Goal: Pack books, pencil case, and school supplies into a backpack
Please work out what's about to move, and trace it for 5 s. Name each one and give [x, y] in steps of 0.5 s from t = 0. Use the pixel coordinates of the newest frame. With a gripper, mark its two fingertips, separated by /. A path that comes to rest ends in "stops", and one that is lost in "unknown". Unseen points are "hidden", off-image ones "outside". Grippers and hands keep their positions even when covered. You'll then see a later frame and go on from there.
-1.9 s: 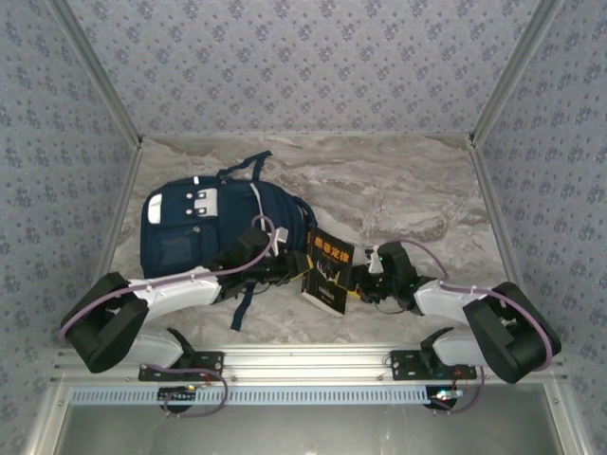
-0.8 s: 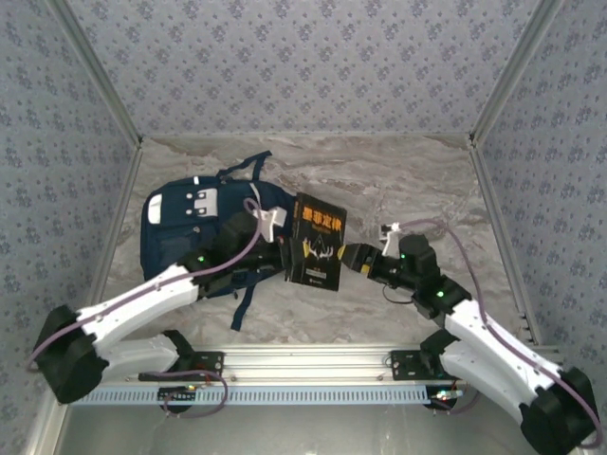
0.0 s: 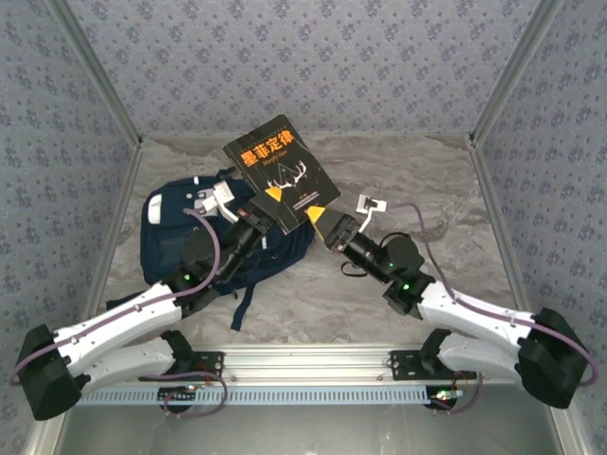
black book with orange title: [282, 174] [281, 171] [285, 173] [323, 205] [351, 243] [364, 261] [380, 260] [394, 256] [404, 251] [373, 246] [340, 242]
navy blue backpack: [225, 235] [225, 235] [225, 235] [225, 235] [225, 235] [225, 235] [233, 235] [257, 236] [288, 237] [295, 235] [296, 234]
robot's left gripper: [265, 187]/[268, 186] [263, 186]/[265, 184] [258, 191]/[266, 188] [224, 200]/[246, 197] [236, 207]/[259, 207] [254, 205]/[267, 205] [267, 208]/[267, 208] [319, 216]/[319, 216] [292, 189]/[292, 189] [293, 182]/[293, 182] [294, 181]/[294, 181]
robot's right gripper: [311, 208]/[312, 213] [303, 184]/[302, 187] [312, 185]/[312, 186] [343, 210]/[344, 211] [367, 250]/[370, 252] [378, 260]/[381, 262] [387, 263]/[391, 264] [420, 254]/[424, 255] [423, 254]/[427, 256] [377, 252]/[379, 254] [349, 239]/[350, 242]

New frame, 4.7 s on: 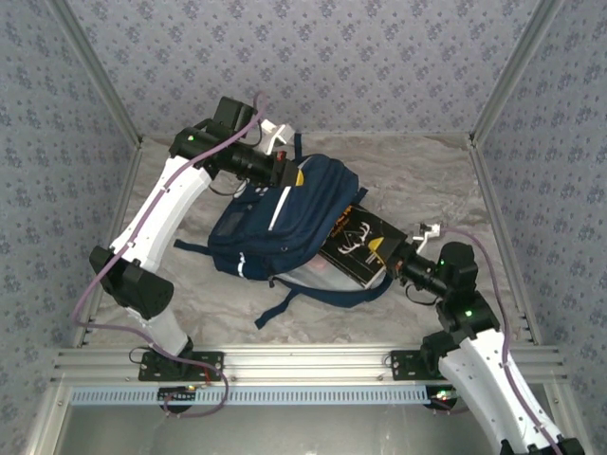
black book with orange title: [359, 243] [326, 241] hidden hidden hidden hidden hidden hidden hidden hidden hidden
navy blue backpack: [296, 234] [296, 234] [296, 234] [295, 234] [295, 234] [298, 240] [299, 246] [294, 239] [283, 227] [282, 221] [282, 219]
robot's left gripper: [294, 182]/[294, 182] [294, 182]/[294, 182] [296, 181]/[296, 181] [296, 182]/[296, 182] [283, 176]/[283, 176] [319, 208]/[319, 208] [328, 231]/[328, 231] [329, 234]/[329, 234] [308, 206]/[308, 206] [319, 182]/[321, 180] [282, 199]/[295, 192]
robot's right gripper: [370, 243]/[371, 246] [336, 241]/[337, 244] [304, 223]/[307, 225] [275, 215]/[291, 224] [304, 221]/[327, 229] [396, 230]/[411, 235] [403, 265]/[407, 268] [382, 279]/[384, 281] [361, 213]/[376, 219] [324, 277]/[337, 267] [321, 298]/[332, 284]

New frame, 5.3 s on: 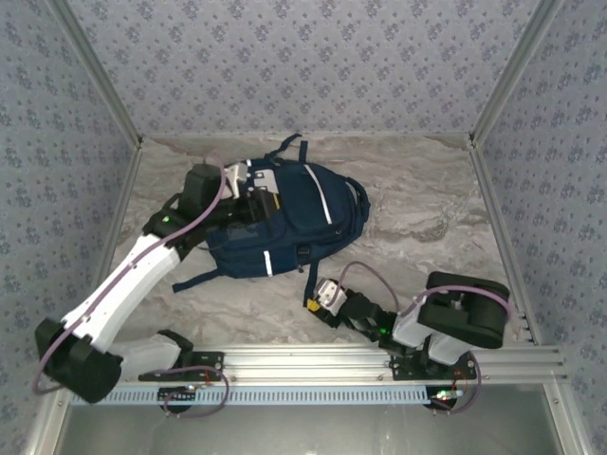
robot's left gripper: [252, 203]/[268, 203] [218, 239]/[237, 244] [207, 242]/[227, 247] [207, 243]/[227, 249] [207, 244]/[227, 250] [206, 246]/[226, 251] [212, 275]/[234, 269] [223, 276]/[240, 262] [228, 269]/[234, 265] [221, 265]/[221, 265] [209, 256]/[209, 256]
robot's right gripper: [311, 299]/[321, 284] [299, 275]/[310, 264] [300, 275]/[308, 267] [299, 266]/[305, 261] [303, 264]/[304, 264] [313, 258]/[313, 258] [316, 259]/[316, 259] [310, 263]/[311, 263] [313, 266]/[313, 265] [327, 263]/[327, 263] [332, 264]/[332, 264]

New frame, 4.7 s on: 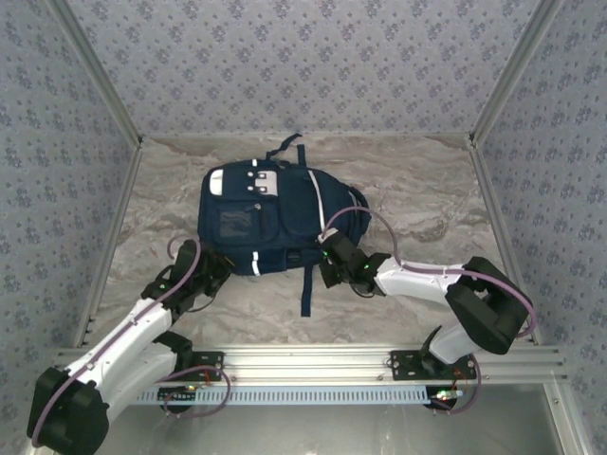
navy blue backpack: [280, 217] [274, 212] [267, 212] [265, 212] [264, 212] [263, 212] [262, 212] [261, 213] [261, 213] [259, 213] [256, 215]
robot's left gripper: [218, 264]/[218, 264] [198, 252]/[202, 248] [204, 265]/[220, 251] [226, 272]/[238, 258] [232, 258]/[236, 254] [225, 259]/[228, 256] [216, 261]/[227, 252] [239, 270]/[252, 258] [251, 268]/[257, 263] [245, 266]/[246, 266] [237, 267]/[237, 267]
robot's right gripper: [330, 264]/[330, 264] [327, 267]/[327, 267] [293, 277]/[293, 277] [289, 280]/[289, 280] [286, 281]/[286, 281] [302, 277]/[302, 277] [309, 275]/[309, 275] [302, 281]/[302, 281] [301, 281]/[301, 280] [309, 278]/[309, 278] [328, 267]/[328, 267]

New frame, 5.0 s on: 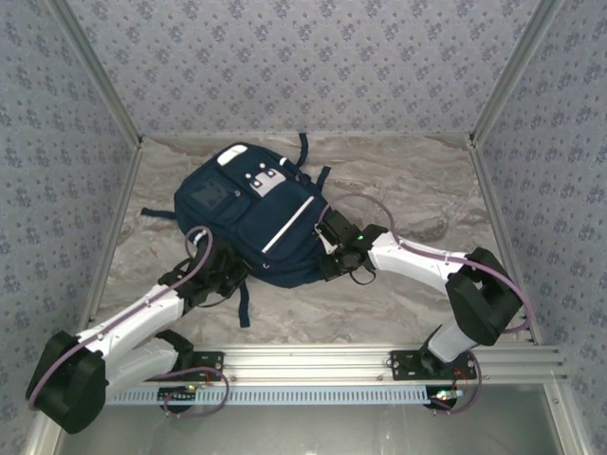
navy blue backpack: [256, 215] [250, 219] [245, 224] [244, 225] [243, 225] [243, 223] [258, 215] stops
robot's left gripper: [237, 267]/[237, 267] [193, 244]/[203, 238] [206, 283]/[222, 270] [211, 299]/[220, 288] [212, 291]/[212, 291] [210, 282]/[210, 282] [198, 260]/[206, 256] [205, 273]/[221, 260] [225, 273]/[235, 265] [224, 269]/[224, 269] [220, 265]/[220, 265]
robot's right gripper: [329, 267]/[329, 267] [302, 285]/[302, 285] [271, 293]/[271, 293] [265, 292]/[265, 292] [279, 291]/[279, 291] [303, 278]/[303, 277] [290, 283]/[290, 283] [261, 288]/[261, 288] [261, 287]/[261, 287] [271, 284]/[271, 284] [292, 273]/[292, 272]

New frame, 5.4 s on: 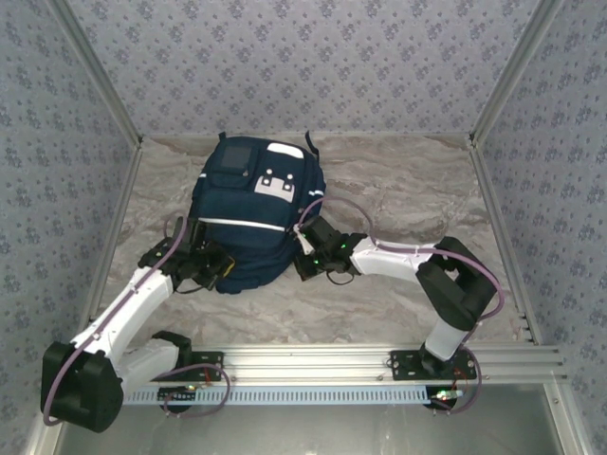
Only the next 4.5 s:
navy blue backpack: [256, 210] [257, 210] [267, 210] [282, 208] [294, 208] stops
robot's left gripper: [220, 265]/[220, 265] [222, 265]/[222, 265] [225, 264]/[225, 264] [253, 263]/[253, 263] [285, 262]/[285, 262] [298, 262]/[298, 262] [279, 253]/[310, 257] [198, 211]/[236, 220] [157, 232]/[193, 235] [162, 226]/[195, 229]
robot's right gripper: [299, 265]/[300, 265] [313, 241]/[313, 241] [316, 235]/[318, 235] [334, 228]/[334, 228] [374, 230]/[392, 236] [404, 219]/[423, 227] [391, 214]/[425, 225] [388, 217]/[424, 218] [401, 229]/[437, 227] [411, 233]/[445, 236]

